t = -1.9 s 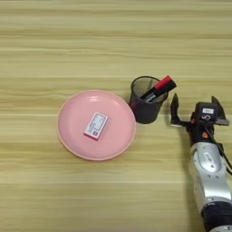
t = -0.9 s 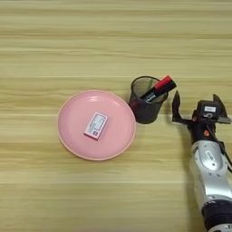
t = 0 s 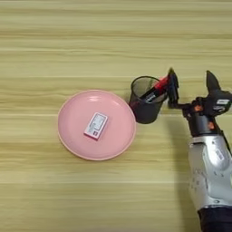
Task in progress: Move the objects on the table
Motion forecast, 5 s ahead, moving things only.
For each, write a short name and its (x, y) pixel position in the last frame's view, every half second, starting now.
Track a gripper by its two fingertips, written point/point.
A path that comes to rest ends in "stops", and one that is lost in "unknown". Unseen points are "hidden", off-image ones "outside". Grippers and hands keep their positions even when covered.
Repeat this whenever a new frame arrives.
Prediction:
black marker: (156, 95) (156, 95) (156, 95) (155, 94) (155, 94) (154, 93) (154, 91) (155, 88) (160, 82) (171, 76) (187, 70)
red-capped pen: (151, 91) (151, 91) (151, 91) (151, 91) (151, 91) (151, 91) (150, 90) (146, 86) (149, 92) (153, 98) (153, 98)
black two-finger gripper: (171, 68)/(208, 70) (152, 78)/(185, 77) (150, 80)/(183, 79) (152, 82)/(178, 81) (155, 83)/(171, 81) (159, 81)/(167, 79) (159, 80)/(167, 78) (160, 76)/(168, 74) (165, 71)/(173, 69) (177, 64)/(186, 64) (196, 59)/(205, 59)

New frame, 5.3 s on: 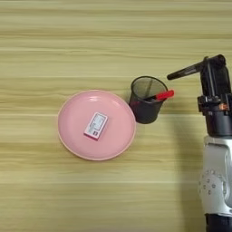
black marker: (196, 68) (207, 78) (199, 89) (193, 99) (190, 104) (187, 110) (184, 112) (180, 113) stops
black two-finger gripper: (206, 57)/(215, 57) (215, 67)/(224, 67) (206, 79)/(215, 78) (198, 91)/(206, 90) (193, 103)/(201, 102) (188, 116)/(196, 114) (184, 120)/(194, 119) (182, 119)/(194, 118) (175, 118)/(196, 119) (170, 114)/(201, 115) (166, 108)/(200, 108)

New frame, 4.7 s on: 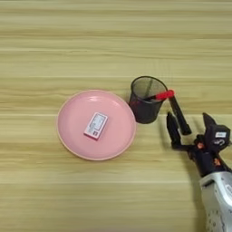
red-capped pen: (153, 98) (153, 98) (153, 98) (153, 98) (153, 98) (153, 98) (153, 98) (153, 97) (154, 96) (154, 95) (157, 90)
black two-finger gripper: (169, 112)/(203, 113) (164, 106)/(198, 105) (158, 100)/(192, 98) (153, 94)/(186, 91) (152, 92)/(181, 89) (151, 91)/(176, 88) (150, 89)/(171, 86) (153, 87)/(169, 85) (157, 86)/(167, 84) (160, 84)/(166, 83) (163, 79)/(169, 78)

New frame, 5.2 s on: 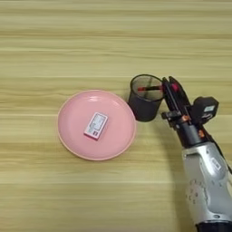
red-capped pen: (158, 88) (170, 83) (184, 77) (197, 76) (203, 87) (203, 95) (203, 105) (202, 111) (200, 116) (198, 121) (197, 121)
black two-finger gripper: (164, 77)/(170, 76) (177, 72)/(183, 71) (192, 67)/(199, 66) (205, 65)/(212, 65) (211, 76)/(217, 76) (210, 85)/(216, 85) (208, 99)/(215, 99) (205, 109)/(212, 109) (202, 118)/(208, 117) (199, 127)/(205, 125) (193, 126)/(207, 126)

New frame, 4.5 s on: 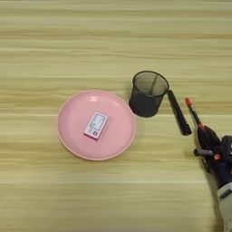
black two-finger gripper: (199, 127)/(205, 125) (193, 126)/(207, 126) (186, 125)/(208, 124) (172, 118)/(201, 117) (160, 112)/(193, 109) (151, 108)/(181, 101) (144, 105)/(172, 97) (139, 103)/(169, 95) (134, 101)/(165, 92) (134, 99)/(163, 89) (134, 96)/(160, 86)

